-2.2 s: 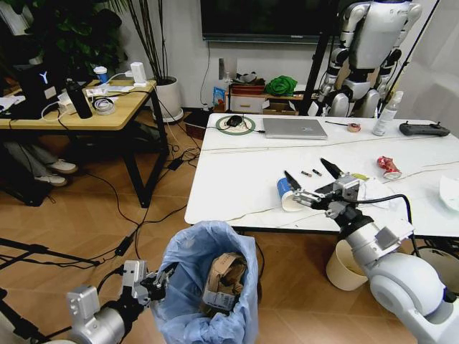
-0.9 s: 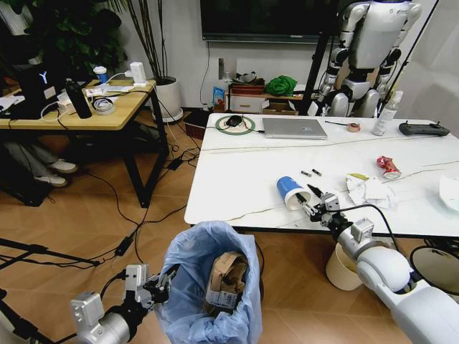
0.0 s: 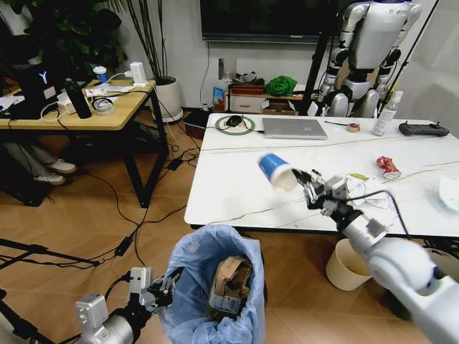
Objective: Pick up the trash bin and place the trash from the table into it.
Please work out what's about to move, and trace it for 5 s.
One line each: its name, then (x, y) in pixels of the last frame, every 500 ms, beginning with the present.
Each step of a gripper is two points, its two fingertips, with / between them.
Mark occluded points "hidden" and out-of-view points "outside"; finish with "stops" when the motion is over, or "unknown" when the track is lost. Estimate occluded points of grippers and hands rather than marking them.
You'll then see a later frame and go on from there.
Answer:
trash bin with blue liner: (214, 290) (215, 290) (215, 283) (215, 284) (216, 286) (216, 288) (219, 285) stops
blue paper cup: (278, 172) (219, 210) (215, 260) (213, 281) (205, 305) (207, 306) (209, 300) stops
robot's left gripper: (181, 268)/(181, 268) (183, 268)/(183, 268) (180, 261)/(180, 261) (181, 265)/(181, 265) (182, 269)/(182, 269) (183, 268)/(183, 268) (188, 259)/(188, 259) (192, 264)/(192, 264) stops
robot's right gripper: (293, 169)/(293, 169) (244, 208)/(244, 209) (238, 253)/(238, 253) (238, 253)/(235, 262) (250, 217)/(237, 249) (322, 153)/(293, 165) (341, 176)/(311, 184) (337, 179)/(313, 187) (329, 192)/(307, 202) (326, 197)/(314, 202) (322, 200)/(322, 200)

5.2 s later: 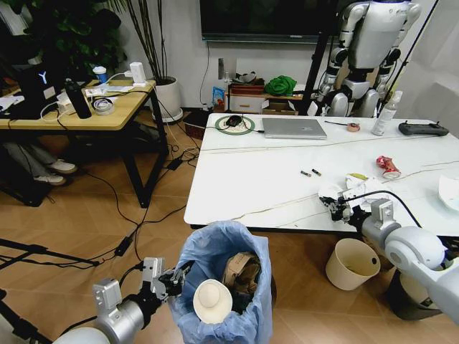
trash bin with blue liner: (222, 285) (229, 285) (234, 279) (234, 280) (233, 282) (231, 286) (229, 288) (227, 286) stops
blue paper cup: (212, 300) (219, 300) (224, 291) (224, 292) (223, 294) (221, 301) (219, 305) (217, 302) stops
white cup lid: (331, 194) (313, 168) (264, 191) (249, 222) (233, 253) (217, 274) (220, 279) (218, 276) stops
robot's left gripper: (192, 261)/(192, 261) (199, 258)/(199, 258) (204, 254)/(204, 254) (204, 255)/(204, 255) (201, 257)/(201, 257) (198, 265)/(198, 265) (196, 267)/(196, 267) (193, 265)/(193, 265) stops
robot's right gripper: (322, 198)/(322, 198) (303, 170)/(303, 170) (258, 207)/(258, 207) (241, 256)/(241, 256) (243, 256)/(240, 269) (261, 187)/(246, 211) (308, 140)/(284, 145) (307, 163)/(287, 168) (311, 168)/(292, 171) (313, 172)/(295, 174) (309, 174)/(298, 175)

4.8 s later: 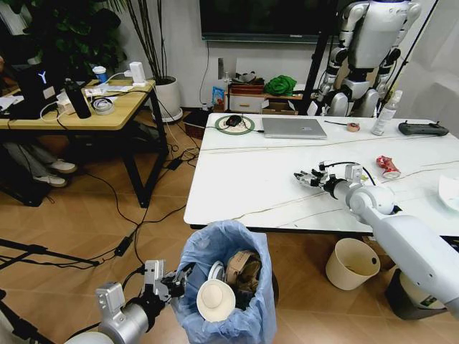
small black battery: (306, 173) (305, 173) (301, 171) (258, 162) (218, 197) (223, 226) hidden hidden hidden hidden hidden
robot's right gripper: (312, 173)/(296, 175) (307, 176)/(303, 177) (303, 175)/(303, 175) (266, 144)/(266, 144) (225, 213)/(225, 213) (231, 229)/(230, 231) (243, 187)/(232, 204) (314, 156)/(293, 161) (320, 168)/(301, 169) (323, 171)/(306, 172) (321, 174)/(315, 175)

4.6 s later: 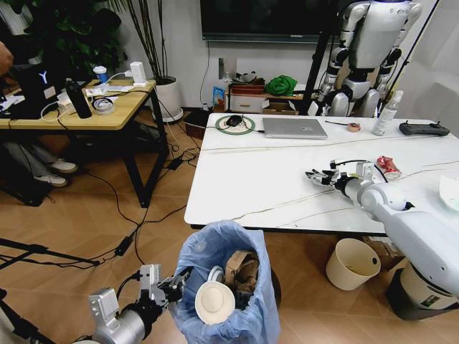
blue paper cup: (214, 302) (215, 301) (216, 301) (217, 303) (216, 302) (217, 301) (217, 302) (218, 304) (218, 307) (219, 311) (219, 314)
small black battery: (316, 172) (316, 172) (310, 164) (250, 150) (227, 224) (229, 243) hidden hidden hidden hidden hidden
robot's right gripper: (323, 172)/(307, 173) (320, 175)/(316, 175) (313, 171)/(313, 171) (274, 143)/(274, 143) (235, 229)/(235, 229) (234, 229)/(231, 237) (264, 152)/(247, 167) (380, 135)/(351, 138) (402, 198)/(370, 200) (395, 209)/(365, 210) (391, 212)/(362, 213)

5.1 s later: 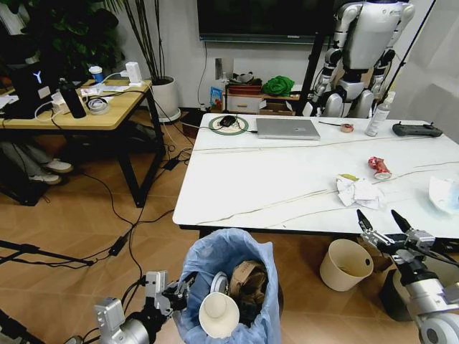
crumpled white paper: (360, 192) (353, 192) (336, 192) (318, 193) (312, 193) (309, 192) (308, 192) stops
robot's right gripper: (391, 212)/(362, 213) (389, 215)/(361, 215) (389, 215)/(360, 215) (388, 215)/(360, 215) (382, 210)/(351, 213) (386, 205)/(352, 205) (354, 193)/(325, 200) (331, 185)/(306, 193) (324, 181)/(301, 185) (322, 186)/(299, 190) (317, 186)/(301, 189)

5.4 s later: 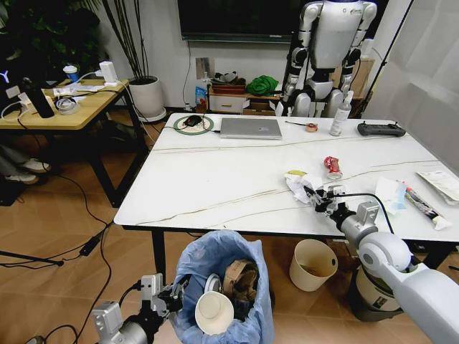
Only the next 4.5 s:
crumpled white paper: (305, 188) (307, 179) (308, 170) (296, 157) (267, 180) (234, 217) (208, 230) (205, 248) (206, 259) (207, 261)
robot's right gripper: (312, 187)/(307, 188) (313, 183)/(312, 183) (316, 173)/(316, 173) (301, 154)/(301, 154) (269, 188)/(269, 188) (238, 215)/(238, 215) (219, 228)/(219, 228) (214, 242)/(213, 243) (215, 260)/(215, 260) (220, 253)/(215, 263)

